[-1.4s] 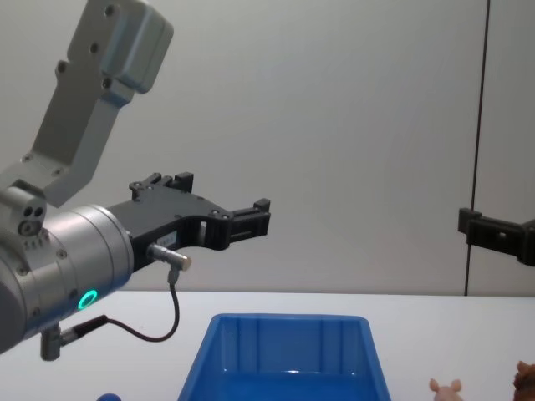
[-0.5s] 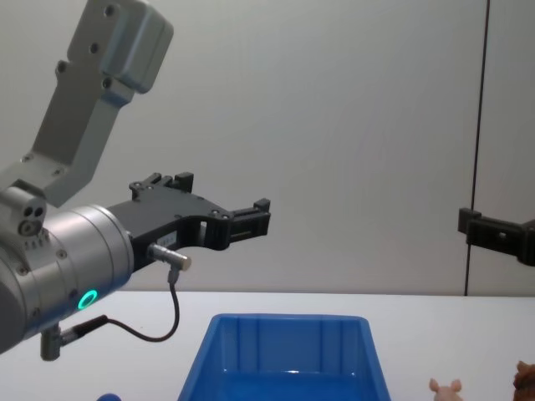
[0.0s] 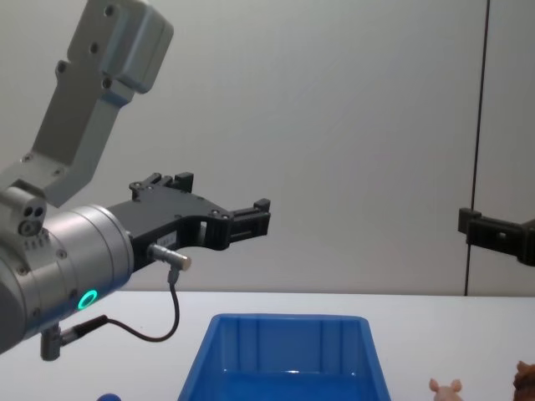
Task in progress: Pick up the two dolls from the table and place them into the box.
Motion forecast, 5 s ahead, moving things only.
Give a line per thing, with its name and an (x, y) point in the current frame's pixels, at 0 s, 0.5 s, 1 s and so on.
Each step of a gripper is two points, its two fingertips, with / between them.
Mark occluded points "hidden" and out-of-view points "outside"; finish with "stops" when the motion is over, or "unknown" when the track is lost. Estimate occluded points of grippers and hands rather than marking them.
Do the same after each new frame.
brown toy lion: (533, 397) (533, 397) (533, 397) (533, 397) (533, 397) (533, 397) (530, 393) (527, 389) (519, 341) (488, 290) (416, 290)
right gripper: (466, 221)/(533, 216) (478, 244)/(533, 239) (490, 267)/(533, 263) (502, 291)/(533, 286) (518, 368)/(533, 362) (512, 399)/(533, 399) outside outside outside (484, 327)/(513, 320) (416, 307)/(452, 298)

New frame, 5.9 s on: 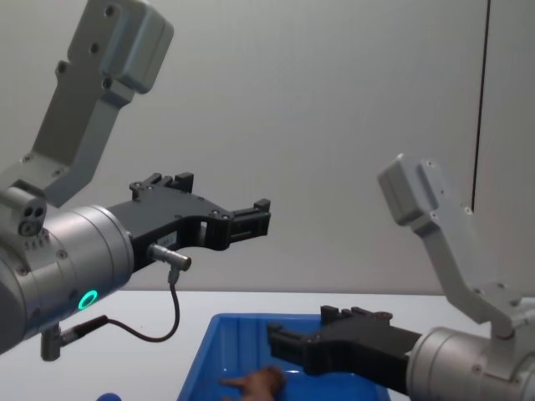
pink toy pig: (452, 399) (452, 399) (452, 399) (452, 399) (452, 399) (453, 395) (456, 379) (443, 355) (383, 336) (310, 397) (311, 399)
right gripper: (274, 336)/(329, 317) (307, 341)/(380, 321) (377, 343)/(456, 328) outside outside outside outside (427, 383)/(465, 373) (369, 345)/(409, 336) (304, 341)/(355, 327) (333, 340)/(399, 326)

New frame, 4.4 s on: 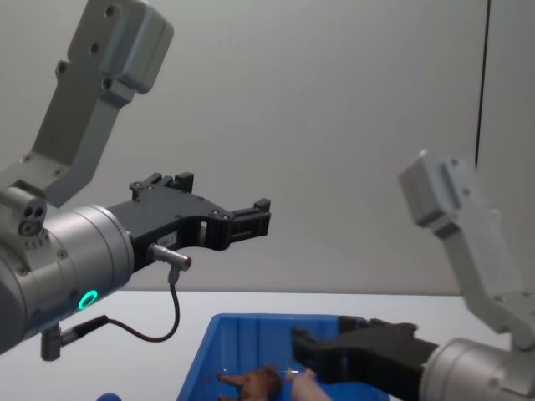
left gripper: (186, 184)/(263, 214) (186, 184)/(263, 214) (186, 184)/(263, 214) (186, 184)/(263, 214) (176, 194)/(255, 220) (148, 231)/(228, 252) (109, 284)/(189, 301) (79, 330)/(160, 346) (67, 368)/(147, 382) (74, 385)/(137, 394) (84, 396)/(128, 399)
right gripper: (298, 341)/(346, 327) (327, 340)/(390, 326) (356, 339)/(434, 326) (404, 342)/(491, 331) (440, 345)/(528, 337) (451, 346)/(533, 338) (454, 347)/(533, 338) stops

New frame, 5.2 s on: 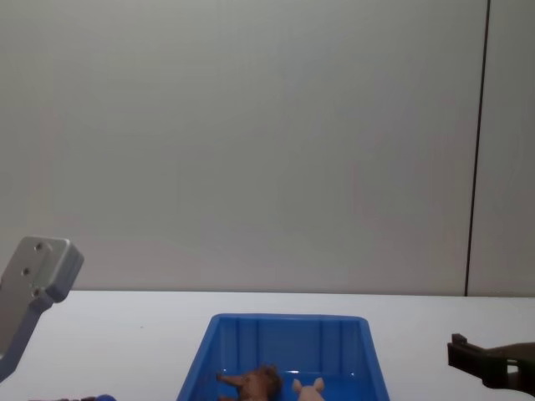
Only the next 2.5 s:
blue rounded toy: (105, 399) (124, 370) (142, 339) (153, 320) hidden hidden
left gripper: (89, 399)/(125, 399) (109, 364)/(140, 366) (129, 327)/(156, 330) (163, 295)/(192, 301) (218, 271)/(258, 281) (262, 251)/(310, 265)

